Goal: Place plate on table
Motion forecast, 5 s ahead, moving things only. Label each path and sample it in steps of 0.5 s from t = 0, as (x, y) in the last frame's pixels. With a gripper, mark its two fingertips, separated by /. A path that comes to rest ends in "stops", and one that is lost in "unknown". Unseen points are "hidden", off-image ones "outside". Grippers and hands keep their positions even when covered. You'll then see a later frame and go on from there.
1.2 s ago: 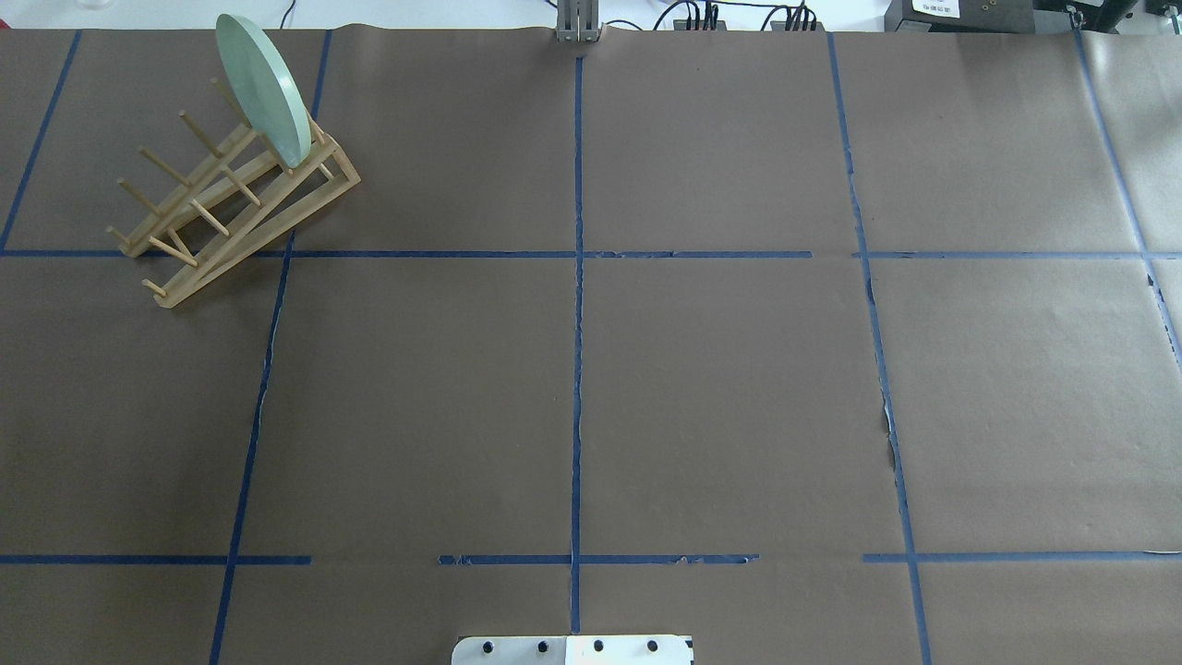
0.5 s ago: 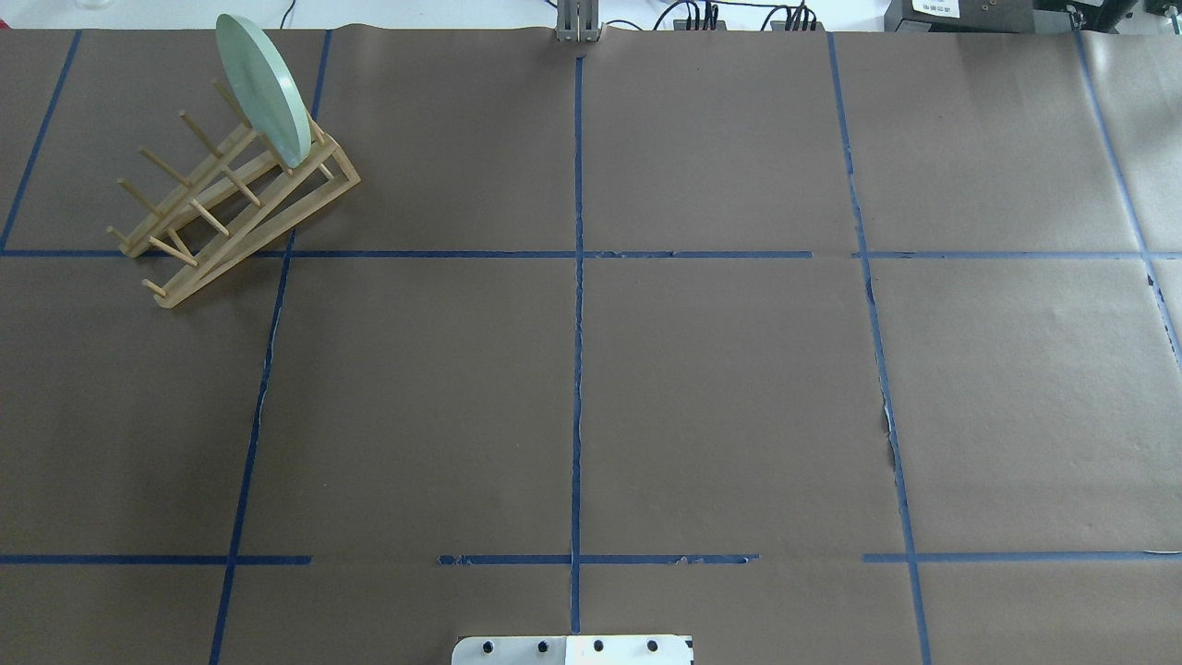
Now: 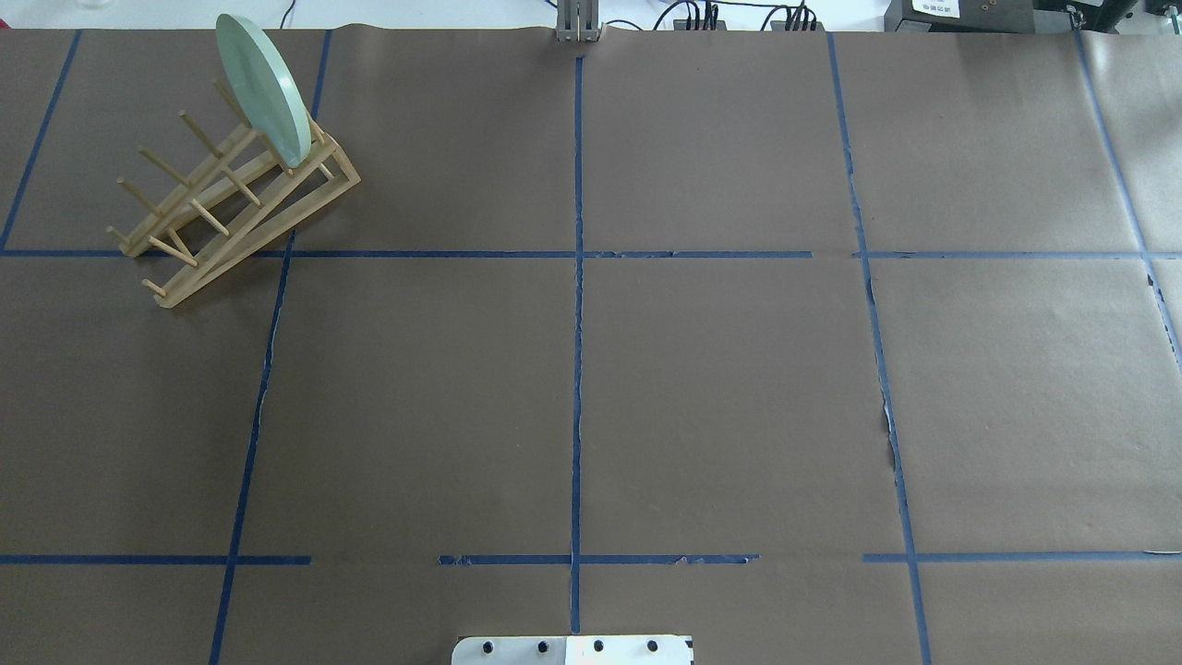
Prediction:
pale green plate: (262, 89) (262, 89) (262, 89) (262, 89) (262, 89) (262, 89) (259, 74) (274, 52) (315, 116) (367, 229) (418, 342)
robot's left gripper: outside outside (42, 55)/(98, 28) (116, 35)/outside (224, 47)/outside (243, 43)/(252, 1) (249, 9)/(249, 7) outside (370, 49)/(371, 47) (462, 213)/(463, 212) (474, 311)/(476, 311)

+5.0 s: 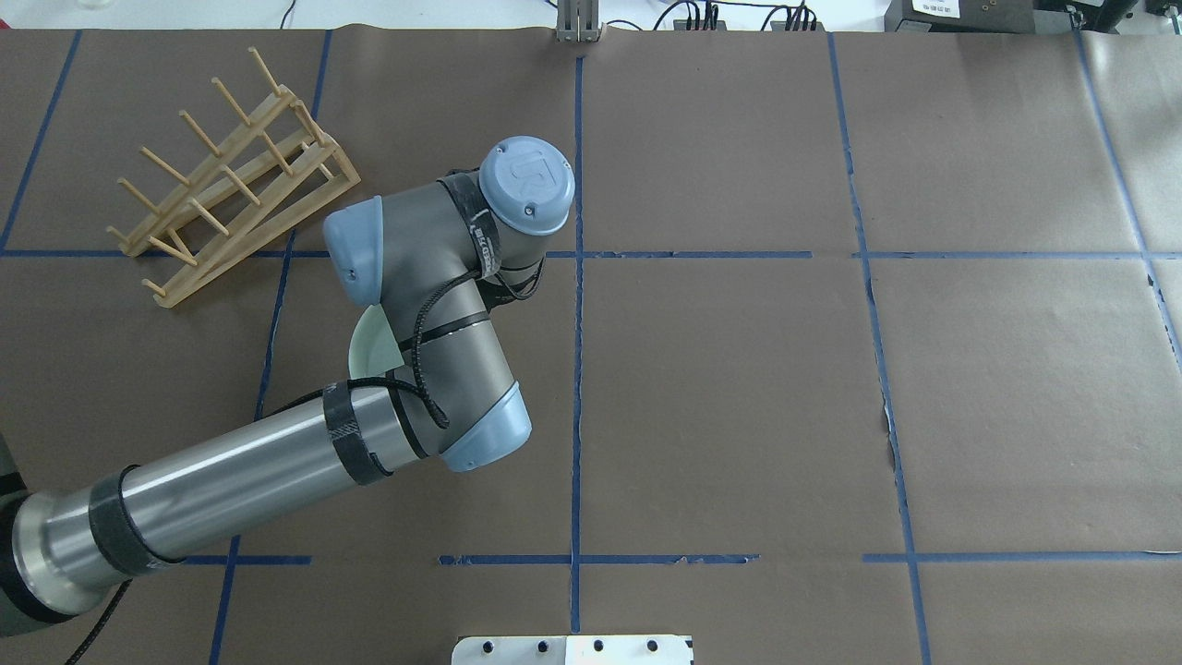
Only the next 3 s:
robot's left gripper: (474, 315)/(475, 315) (461, 336)/(469, 334) (364, 247)/(438, 238) (82, 120)/(165, 138) outside outside outside

